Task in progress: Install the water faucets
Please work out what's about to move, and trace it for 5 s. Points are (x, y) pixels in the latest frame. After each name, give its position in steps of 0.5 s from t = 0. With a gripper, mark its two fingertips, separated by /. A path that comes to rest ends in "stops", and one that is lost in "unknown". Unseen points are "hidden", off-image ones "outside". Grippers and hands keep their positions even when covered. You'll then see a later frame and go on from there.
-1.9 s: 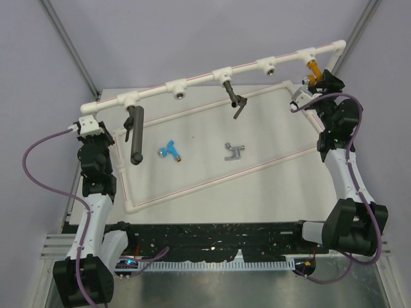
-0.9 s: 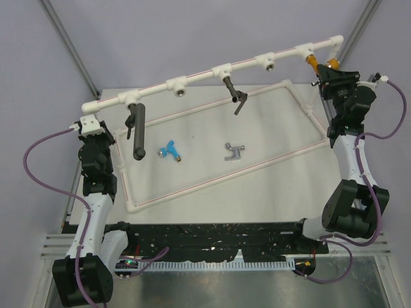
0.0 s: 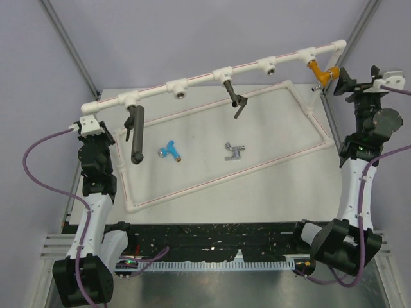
robot's right gripper: (343, 68)/(373, 66) (331, 89)/(348, 70) (321, 92)/(332, 74) (319, 84)/(329, 71) (309, 80)/(320, 79) (319, 67)/(316, 72) (348, 70)/(335, 86) (353, 62)/(374, 73) (325, 95)/(350, 77) (319, 88)/(332, 72) (318, 79)/(327, 75)

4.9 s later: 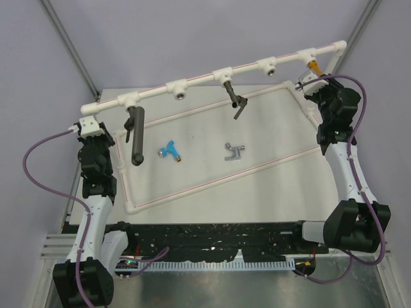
robot's right gripper: (320, 79)/(327, 74) (314, 76)/(317, 80) (330, 66)/(321, 78) (353, 72)/(364, 87) (333, 90)/(365, 79) (322, 88)/(344, 69) (318, 81)/(334, 70) (316, 76)/(322, 77) (327, 68)/(323, 76) (353, 67)/(357, 80) (336, 71)/(372, 62)

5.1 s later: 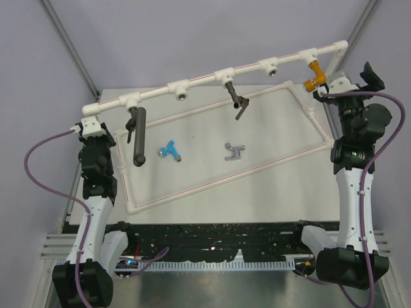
robot's right gripper: (333, 76)/(366, 62) (325, 91)/(335, 70) (322, 90)/(324, 72) (321, 80)/(325, 70) (313, 78)/(323, 76) (315, 72)/(314, 76) (340, 73)/(335, 86) (344, 71)/(375, 72) (328, 94)/(351, 78) (321, 90)/(337, 72) (324, 80)/(340, 64)

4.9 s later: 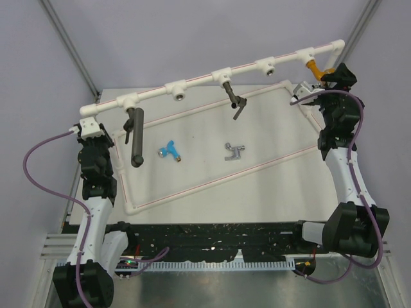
orange faucet: (322, 74) (322, 74) (319, 71) (317, 73) (317, 75) (317, 75) (317, 75) (317, 73) (317, 69) (317, 64) (319, 73)
robot's right gripper: (325, 80)/(341, 63) (321, 79)/(330, 73) (313, 78)/(318, 82) (322, 69)/(317, 77) (354, 70)/(359, 83) (334, 74)/(366, 63) (324, 87)/(336, 67) (317, 79)/(322, 68) (314, 74)/(323, 71) (318, 67)/(324, 72) (346, 59)/(347, 70)

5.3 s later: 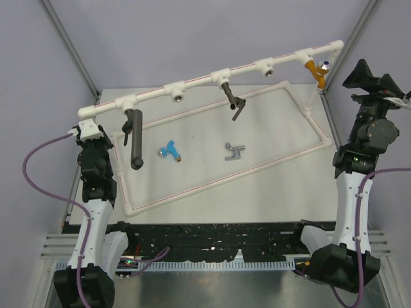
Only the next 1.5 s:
robot's left gripper: (91, 127)/(98, 125) (72, 122)/(98, 115) (57, 146)/(88, 135) (54, 181)/(85, 167)
robot's right gripper: (364, 60)/(387, 73) (356, 91)/(391, 103) (346, 116)/(381, 127) (337, 137)/(372, 145)

